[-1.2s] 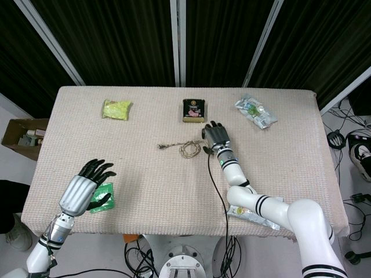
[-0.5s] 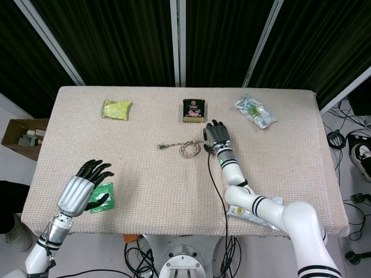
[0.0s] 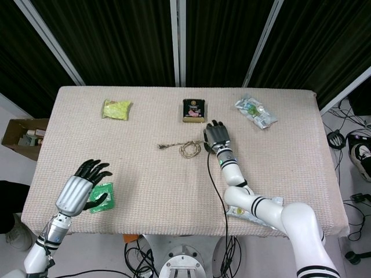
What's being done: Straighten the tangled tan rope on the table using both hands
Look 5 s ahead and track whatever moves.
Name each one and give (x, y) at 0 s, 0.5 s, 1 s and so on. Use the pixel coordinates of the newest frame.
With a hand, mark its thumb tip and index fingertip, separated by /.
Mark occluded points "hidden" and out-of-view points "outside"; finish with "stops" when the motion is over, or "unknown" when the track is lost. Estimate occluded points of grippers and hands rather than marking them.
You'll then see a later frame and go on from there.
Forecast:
tan rope: (187, 148) (195, 145) (213, 141) (214, 140) (215, 139) (214, 140) (200, 145) (196, 149) (196, 155) (200, 153) (200, 153)
left robot hand: (107, 193)/(112, 174) (134, 170)/(140, 153) (167, 153)/(172, 141) (179, 148)/(181, 142) (179, 145)/(180, 142) (168, 142)/(168, 139) (116, 143)/(117, 139) (99, 150)/(100, 147) (95, 154)/(96, 147) (81, 157)/(80, 138) (44, 174)/(40, 151)
right robot hand: (205, 143)/(206, 140) (224, 136)/(224, 132) (250, 136)/(250, 131) (252, 135)/(252, 131) (253, 134)/(253, 130) (260, 136)/(261, 132) (287, 144)/(288, 140) (291, 151)/(293, 148) (291, 156)/(293, 148) (302, 162)/(305, 136) (334, 177)/(344, 147)

